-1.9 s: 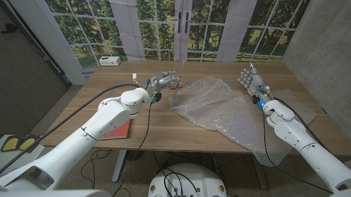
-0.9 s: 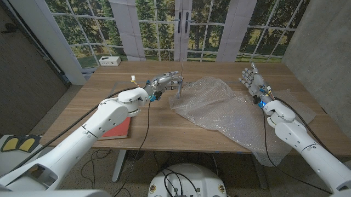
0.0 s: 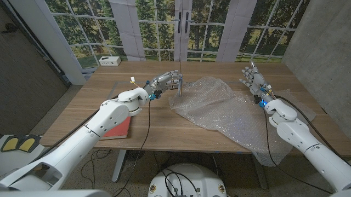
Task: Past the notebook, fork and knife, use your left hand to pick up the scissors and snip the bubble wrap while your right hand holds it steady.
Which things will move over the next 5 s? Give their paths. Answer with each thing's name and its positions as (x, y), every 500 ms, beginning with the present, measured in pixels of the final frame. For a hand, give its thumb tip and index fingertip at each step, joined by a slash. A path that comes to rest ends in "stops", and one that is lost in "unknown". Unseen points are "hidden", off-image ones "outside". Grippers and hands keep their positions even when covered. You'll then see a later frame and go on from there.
grey and yellow scissors: (180, 79) (179, 77) (178, 75) (177, 73) (175, 71) (177, 69) (179, 68) (180, 67) stops
left robot hand: (177, 71)/(182, 76) (176, 69)/(180, 73) (175, 67)/(179, 71) (174, 65)/(178, 69) (173, 62)/(177, 67) (174, 61)/(178, 65) (175, 60)/(179, 64) (176, 60)/(180, 62) stops
right robot hand: (252, 62)/(246, 68) (248, 62)/(245, 66) (244, 61)/(239, 65) (239, 61)/(232, 65) (235, 60)/(226, 64) (230, 61)/(221, 65) (225, 63)/(217, 66) (220, 64)/(212, 67) (215, 66)/(207, 71) (213, 67)/(205, 72) (210, 67)/(202, 72)

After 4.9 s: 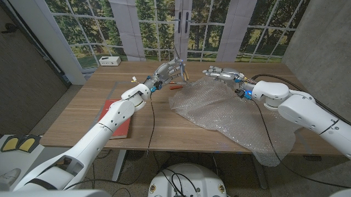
right robot hand: (211, 67)/(203, 72) (208, 67)/(201, 71) (206, 66)/(198, 71) (203, 67)/(196, 71) (201, 68)/(195, 72) (200, 68)/(193, 72) (198, 69)/(192, 73) (197, 70)/(191, 73) (196, 71)/(191, 74) stops

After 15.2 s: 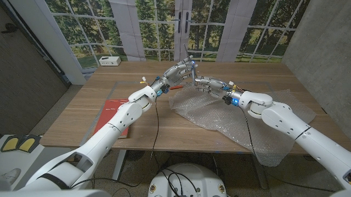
right robot hand: (195, 80)/(196, 79) (195, 80)/(196, 80) (195, 79)/(196, 80) (196, 79)/(195, 80) (195, 80)/(194, 81) (195, 80)/(193, 81) (195, 81)/(191, 82) (195, 83)/(190, 83) stops

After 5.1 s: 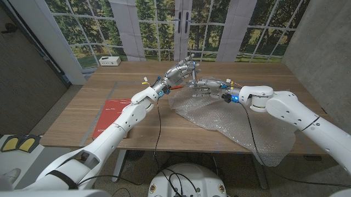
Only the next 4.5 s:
right robot hand: (195, 83)/(187, 83) (193, 83)/(187, 84) (192, 83)/(188, 85) (192, 83)/(189, 86) (192, 83)/(190, 87) (192, 83)/(193, 89) (193, 83)/(196, 89) stops

